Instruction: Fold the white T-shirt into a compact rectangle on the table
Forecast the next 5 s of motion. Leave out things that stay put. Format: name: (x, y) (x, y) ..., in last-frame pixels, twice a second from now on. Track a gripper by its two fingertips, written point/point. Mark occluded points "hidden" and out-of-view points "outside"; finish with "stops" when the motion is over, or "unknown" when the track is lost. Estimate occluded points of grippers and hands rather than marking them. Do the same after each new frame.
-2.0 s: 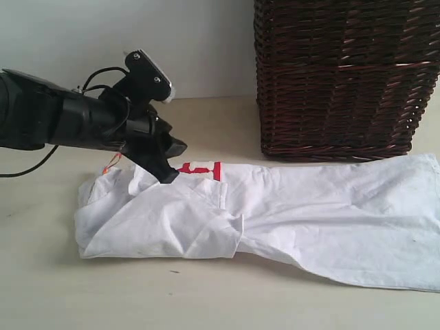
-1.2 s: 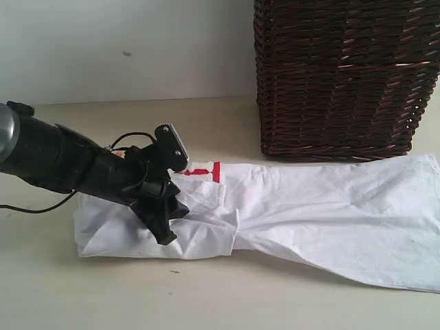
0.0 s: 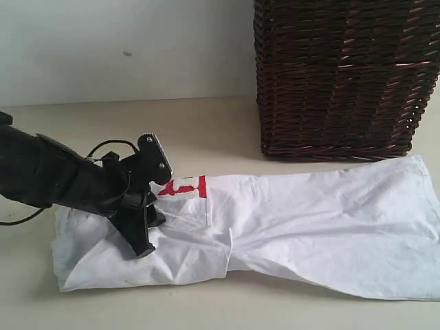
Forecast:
white T-shirt: (265, 232) (265, 232) (265, 232) (265, 232) (265, 232) (265, 232) (263, 232) (254, 231) (247, 231) (244, 231) (228, 229)
robot's left gripper: (155, 199)/(164, 222) (130, 131)/(144, 154) (50, 189)/(80, 214) (53, 200)/(98, 215) (75, 225)/(109, 236) (95, 225)/(98, 226) (92, 222)/(95, 223) (62, 215)/(66, 216) (70, 218)/(89, 219) (82, 233)/(85, 233) (67, 203)/(70, 203)

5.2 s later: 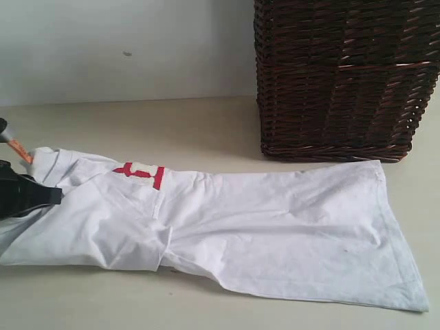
white T-shirt: (217, 227) (202, 227) (206, 221) (226, 214) (230, 212) (194, 206) (158, 199) (175, 194) (224, 206) (257, 217) (265, 220)
robot's left gripper: (48, 196)/(51, 196) (31, 203)/(35, 203) (45, 160)/(49, 160) (81, 153)/(85, 154) (121, 109)/(124, 110) (13, 103)/(17, 104) (28, 145)/(31, 145) (94, 106)/(97, 107) (216, 163)/(218, 165) (278, 178)/(281, 181) (261, 130)/(290, 152)

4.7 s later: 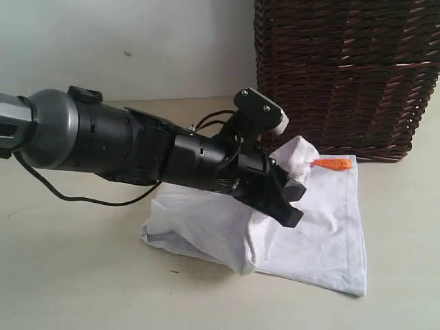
white T-shirt: (265, 220) (264, 220) (264, 220) (264, 220) (264, 221) (260, 234) (257, 243) stops
robot's left gripper: (289, 178)/(304, 192) (242, 145)/(268, 166) (266, 196)/(280, 210) (263, 167)/(263, 168) (228, 198)/(228, 198) (222, 264)/(222, 264) (219, 193)/(219, 193) (216, 219)/(216, 219) outside outside outside

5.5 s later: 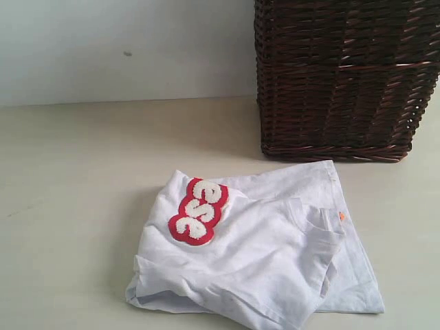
robot's right gripper: outside outside outside outside outside (380, 201)/(380, 201) (351, 257)/(348, 234) (331, 251)/(339, 236) (321, 244)/(332, 239) (334, 251)/(350, 251) (318, 244)/(333, 252)

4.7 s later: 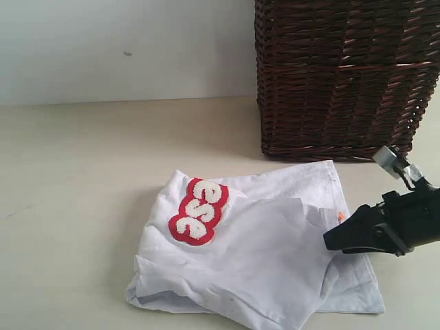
white T-shirt: (256, 246) (256, 246) (256, 242) (273, 240) (287, 239) (285, 241) (270, 250) (252, 260) stops
robot's right gripper: (324, 244)/(339, 248) (319, 250)/(330, 255) (321, 214)/(322, 214) (351, 207)/(353, 207) (344, 187)/(370, 190) (318, 200)/(328, 194) (279, 262)/(279, 261) (401, 36)/(401, 36) outside outside outside

